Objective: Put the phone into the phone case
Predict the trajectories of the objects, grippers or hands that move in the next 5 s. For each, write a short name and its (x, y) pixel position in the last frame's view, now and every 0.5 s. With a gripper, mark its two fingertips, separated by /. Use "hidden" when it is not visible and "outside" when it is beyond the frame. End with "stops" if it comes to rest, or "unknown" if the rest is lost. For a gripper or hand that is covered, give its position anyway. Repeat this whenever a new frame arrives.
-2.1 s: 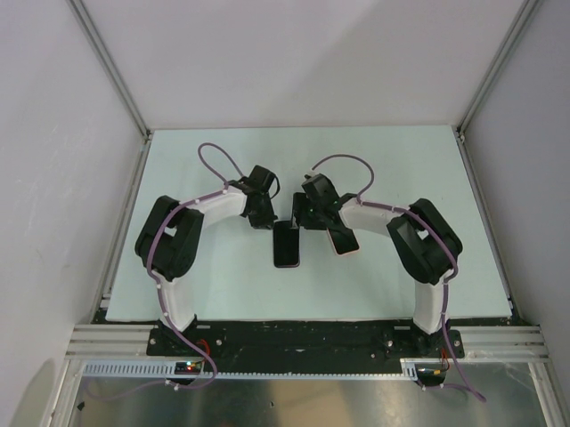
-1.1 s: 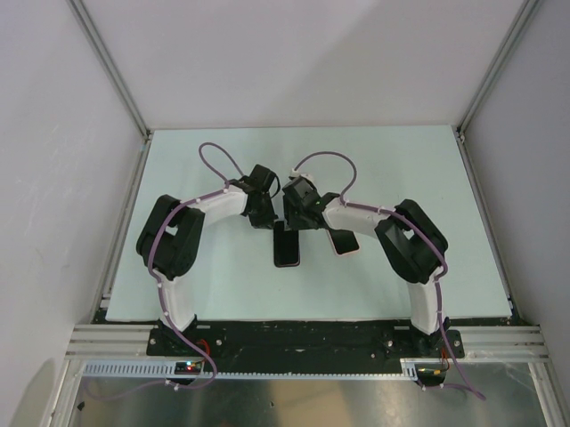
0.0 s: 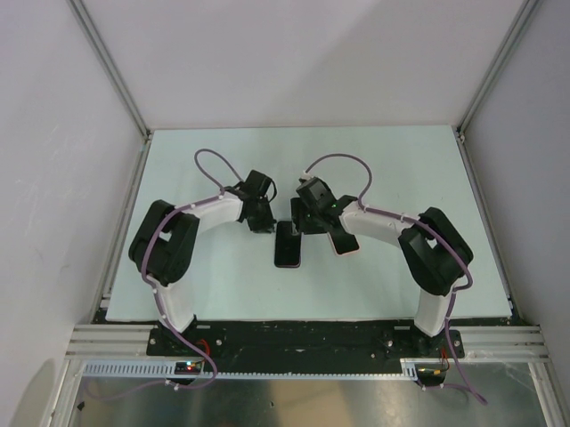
robot's left gripper: (271, 231)/(273, 230) (273, 233)/(274, 232) (273, 233)/(274, 233) (273, 233)/(274, 233) (273, 233)/(274, 233) (273, 233)/(274, 233) (272, 233)/(275, 232) (267, 241)/(270, 239) (268, 251)/(270, 250) (272, 252)/(274, 251) (273, 252)/(274, 251)
robot's right gripper: (293, 231)/(307, 230) (293, 235)/(302, 234) (294, 237)/(304, 236) (296, 237)/(300, 237) (296, 237)/(300, 237) (296, 238)/(299, 238) (290, 238)/(303, 236) (292, 234)/(308, 233) (296, 257)/(304, 256) stops

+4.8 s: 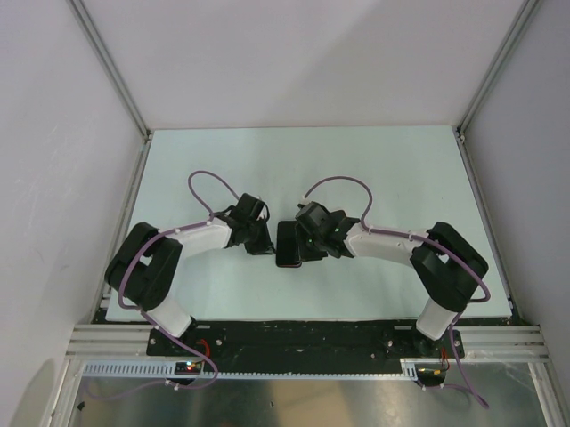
robot's left gripper: (273, 252)/(274, 251) (273, 252)/(275, 251) (273, 252)/(275, 252) (273, 252)/(275, 252) (273, 252)/(275, 252) (273, 251)/(275, 251) (271, 247)/(273, 247) (280, 268)/(281, 268) (281, 270)/(282, 270) (276, 266)/(278, 265) (255, 254)/(256, 254)
robot's right gripper: (296, 259)/(300, 259) (299, 259)/(302, 259) (300, 260)/(301, 260) (300, 262)/(301, 262) (301, 262)/(301, 262) (296, 259)/(298, 258) (306, 238)/(316, 236) (297, 203)/(300, 203) (292, 215)/(295, 215) (298, 219)/(300, 219) (304, 245)/(306, 245)

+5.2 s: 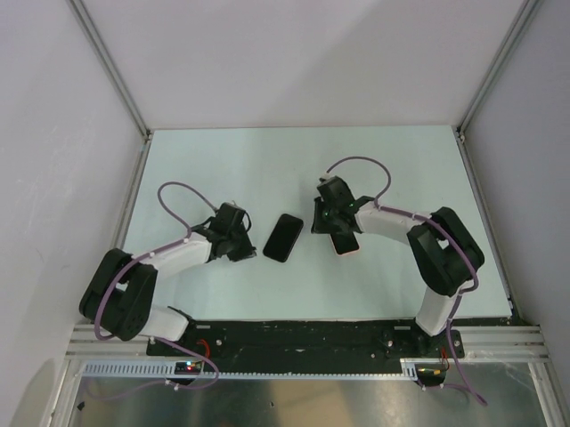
black phone: (283, 238) (283, 238) (281, 245) (277, 264) stops
clear phone case: (283, 238) (283, 238) (281, 245) (277, 264) stops
robot's left gripper: (253, 254)/(254, 253) (252, 252)/(253, 252) (250, 257)/(251, 257) (248, 257)/(249, 257) (246, 257)/(248, 256) (242, 266)/(244, 266) (244, 267)/(246, 267) (247, 272)/(249, 271) stops
robot's right gripper: (312, 231)/(315, 231) (297, 212)/(302, 212) (292, 220)/(297, 220) (302, 245)/(309, 246) (299, 246)/(308, 245) (298, 251)/(304, 251) (299, 253)/(302, 252) (299, 253)/(301, 252) (297, 252)/(299, 251) (292, 249)/(297, 248) (298, 256)/(305, 255)

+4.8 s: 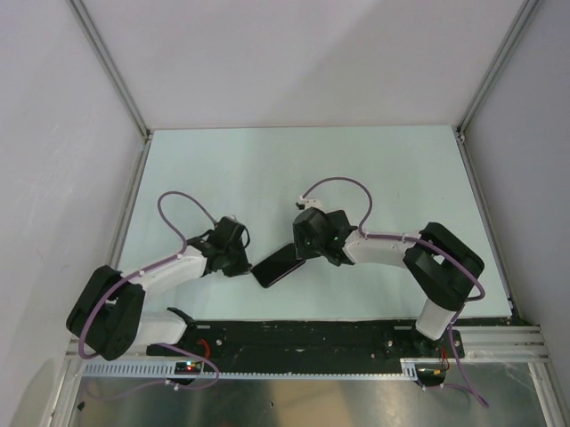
robot's right gripper: (294, 253)/(301, 252) (303, 264)/(312, 262) (308, 270)/(315, 269) (311, 261)/(318, 261) (309, 267)/(313, 267) (309, 267)/(312, 267) (310, 267)/(312, 267) (310, 268)/(313, 268) (311, 269)/(313, 269) (310, 257)/(315, 257) (312, 252)/(317, 251)

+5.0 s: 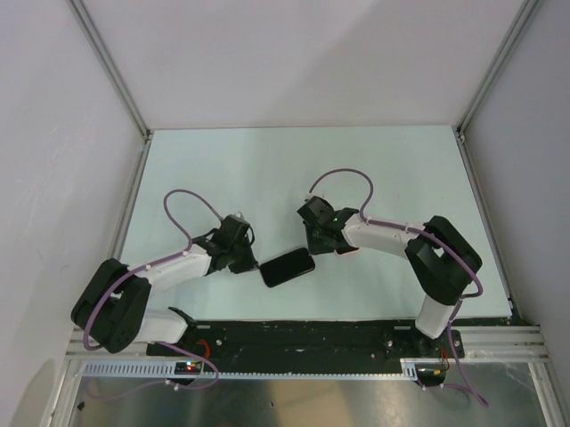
robot's left gripper: (256, 267)/(257, 266) (256, 267)/(258, 266) (256, 267)/(258, 266) (256, 267)/(258, 266) (256, 267)/(258, 266) (256, 267)/(258, 266) (250, 266)/(258, 265) (263, 244)/(284, 248) stops
robot's right gripper: (312, 252)/(317, 251) (311, 253)/(319, 252) (309, 261)/(316, 260) (310, 262)/(314, 261) (311, 264)/(314, 263) (308, 258)/(310, 258) (303, 256)/(311, 255) (311, 268)/(316, 268) (312, 271)/(316, 271) (319, 270)/(325, 270) (319, 266)/(327, 266)

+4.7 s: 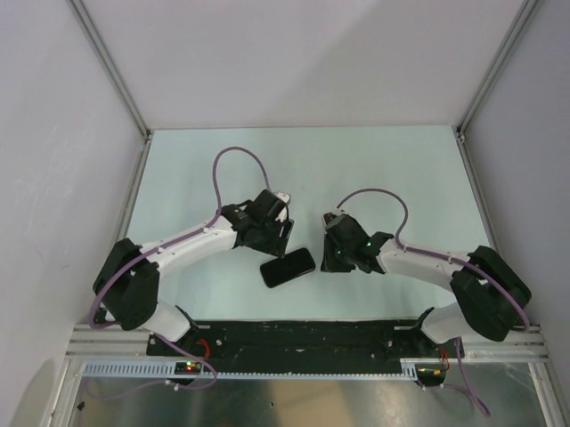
robot's left gripper: (262, 246)/(283, 253) (262, 246)/(283, 253) (262, 246)/(283, 252) (263, 246)/(283, 252) (263, 246)/(283, 252) (263, 247)/(283, 253) (263, 247)/(283, 253) (264, 247)/(283, 253) (268, 253)/(294, 265) (277, 251)/(298, 271) (280, 255)/(299, 277)
robot's right gripper: (322, 268)/(328, 268) (316, 267)/(325, 267) (315, 267)/(323, 267) (307, 265)/(314, 265) (308, 265)/(315, 265) (312, 266)/(320, 266) (308, 265)/(317, 265) (315, 264)/(315, 264) (318, 248)/(330, 248) (330, 239)/(345, 241) (332, 240)/(346, 242)

